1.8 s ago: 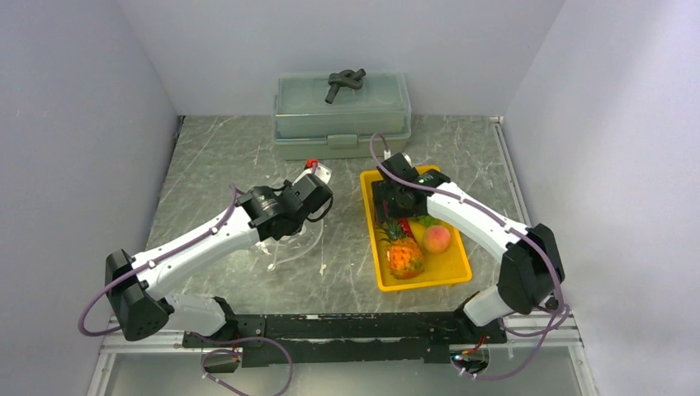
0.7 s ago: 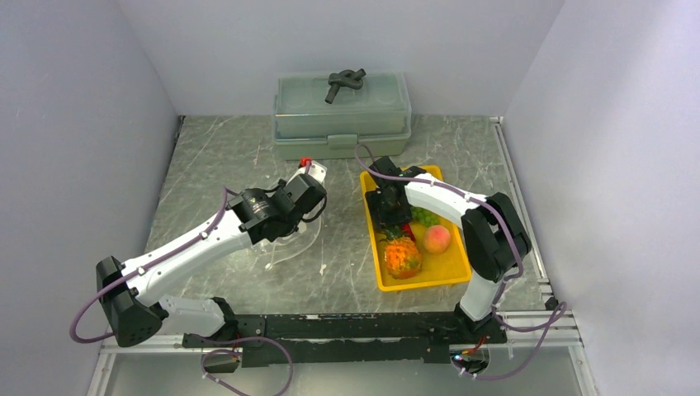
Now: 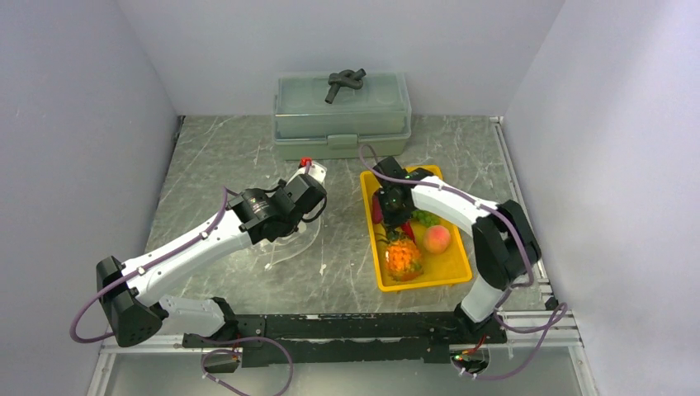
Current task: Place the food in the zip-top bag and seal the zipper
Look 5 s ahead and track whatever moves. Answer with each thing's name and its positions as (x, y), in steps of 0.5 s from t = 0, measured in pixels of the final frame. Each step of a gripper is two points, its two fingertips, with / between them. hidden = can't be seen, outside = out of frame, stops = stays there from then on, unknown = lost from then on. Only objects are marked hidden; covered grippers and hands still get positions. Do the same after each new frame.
orange toy pineapple: (401, 254) (401, 242) (394, 232) (366, 230) (350, 220) (342, 213) (339, 214) (336, 217) (329, 215) (326, 227) (320, 226)
clear zip-top bag: (289, 235) (288, 235) (287, 234) (290, 231) (296, 229) (301, 227) (305, 224) (309, 220) (306, 219) (305, 227) (303, 221)
robot's left gripper: (285, 210)/(285, 210) (285, 210)/(285, 210) (283, 210)/(283, 210) (289, 204)/(289, 204) (299, 204)/(299, 204) (303, 204)/(303, 204) (307, 202)/(307, 202) (310, 203)/(310, 203) (308, 201)/(308, 201) (308, 201)/(308, 201) (303, 195)/(303, 195)
robot's right gripper: (390, 228)/(390, 228) (398, 204)/(399, 204) (399, 193)/(400, 193) (381, 190)/(381, 190) (370, 183)/(371, 184) (366, 180)/(366, 180) (368, 179)/(368, 180) (364, 187)/(364, 188) (357, 189)/(357, 190) (357, 208)/(358, 209) (347, 213)/(363, 217)

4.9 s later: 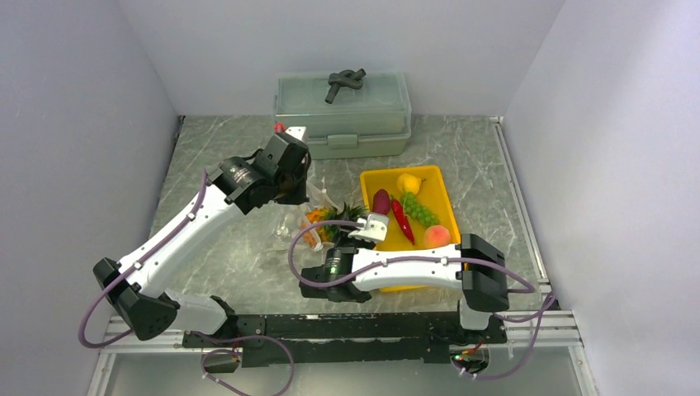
orange toy pineapple: (322, 225) (306, 227) (305, 228) (313, 230) (315, 231) (316, 233) (317, 234) (316, 228) (316, 224) (313, 221) (312, 218)
clear zip-top bag: (304, 221) (292, 220) (295, 220) (307, 221) (308, 221) (308, 222) (311, 220) (310, 216) (319, 216) stops
robot's right gripper: (348, 213)/(363, 216) (344, 217)/(367, 221) (347, 216)/(373, 221) (360, 217)/(384, 223) (340, 212)/(364, 210) (322, 219)/(340, 213) (323, 210)/(334, 208) (328, 198)/(328, 198) (335, 185)/(335, 185) (334, 191)/(335, 190) (332, 176)/(332, 176)

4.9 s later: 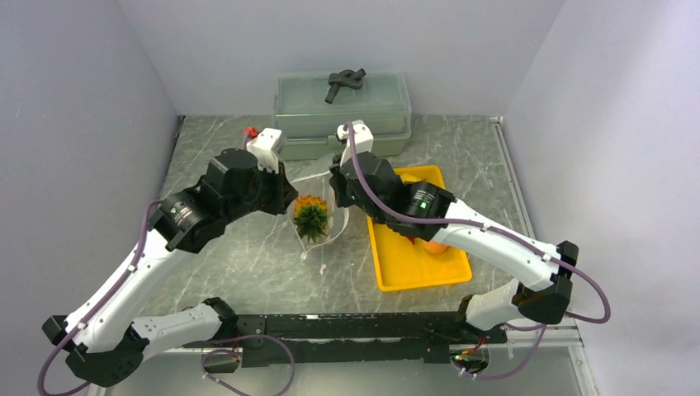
orange toy pineapple: (311, 218) (318, 218) (291, 217) (283, 227) stops
clear zip-top bag: (317, 213) (322, 211) (300, 211) (293, 219) (292, 223) (295, 220) (295, 221) (294, 223) stops
robot's left gripper: (297, 193)/(297, 193) (297, 195)/(297, 195) (277, 190)/(277, 190) (277, 198)/(277, 198) (282, 198)/(282, 198) (280, 194)/(280, 194) (278, 196)/(278, 196) stops
robot's right gripper: (331, 180)/(332, 180) (335, 179)/(335, 179) (318, 180)/(318, 180) (314, 186)/(314, 186) (322, 198)/(322, 198) (337, 197)/(353, 194) (358, 190)/(382, 188) (383, 202)/(413, 198) (408, 217)/(441, 217) (417, 230)/(451, 235) (423, 232)/(454, 241)

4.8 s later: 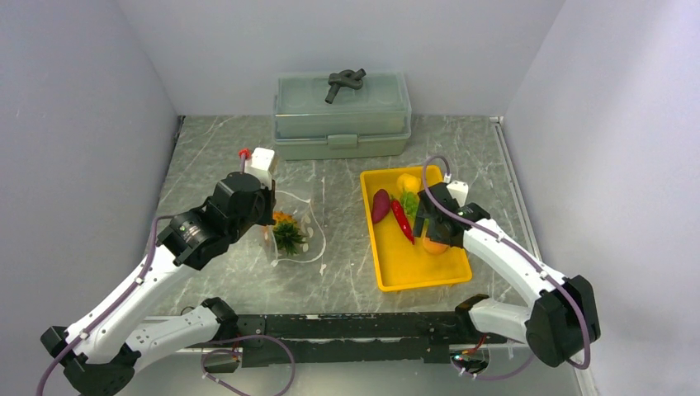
toy peach: (435, 240) (435, 240) (434, 238) (435, 228) (413, 219) (385, 216) (348, 224) hidden hidden hidden hidden
robot's right gripper: (423, 232)/(455, 240) (422, 231)/(452, 242) (425, 235)/(448, 243) (427, 223)/(450, 233) (415, 210)/(438, 217) (374, 216)/(396, 214) (332, 233)/(354, 221) (298, 237)/(320, 221) (286, 235)/(309, 220) (287, 217)/(312, 206) (285, 201)/(311, 194)

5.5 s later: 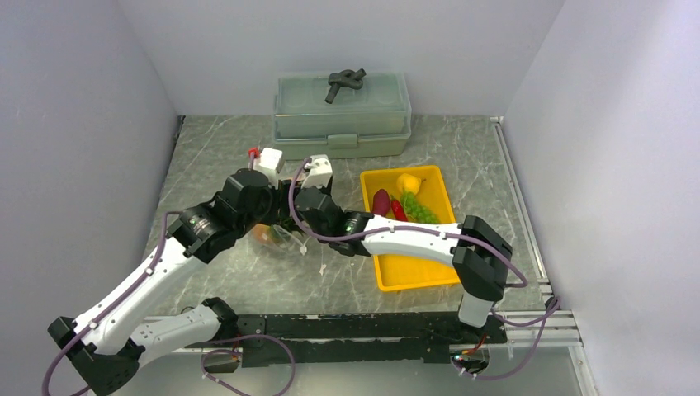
orange toy pineapple: (273, 229) (273, 229) (273, 230) (273, 231) (273, 231) (272, 231) (282, 229) (285, 226) (293, 228) (289, 234) (290, 236)
toy peach: hidden hidden hidden (296, 219) (296, 220) (295, 220) (304, 209) (302, 196) (309, 200) (302, 208) (302, 211)
clear zip-top bag: (284, 220) (286, 221) (287, 223) (287, 224) (286, 223) (285, 223) (292, 218) (295, 212) (300, 216) (301, 223) (302, 227)
robot's right gripper: (281, 195)/(307, 191) (278, 191)/(311, 187) (284, 195)/(316, 190) (299, 209)/(329, 203) (313, 236)/(339, 235) (313, 237)/(322, 238) (310, 222)/(310, 222) (314, 209)/(315, 209) (322, 218)/(322, 218) (329, 223)/(330, 223) (337, 230)/(337, 230)

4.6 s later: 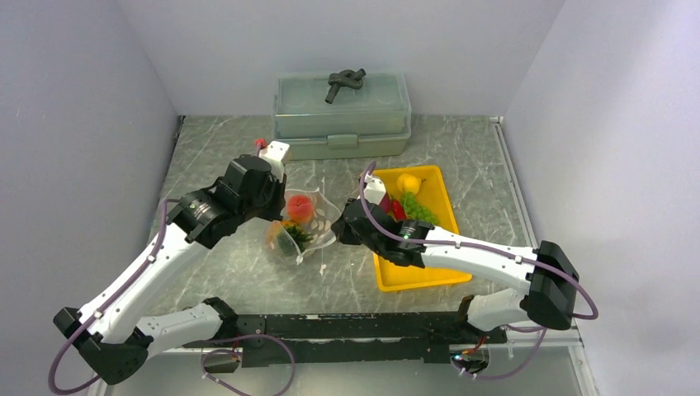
robot's right gripper: (334, 226)/(334, 226) (338, 233)/(338, 233) (336, 237)/(339, 238) (338, 228)/(354, 229) (365, 208)/(388, 210) (391, 204)/(415, 206) (386, 210)/(408, 212) (379, 205)/(399, 209) (375, 201)/(394, 206) stops

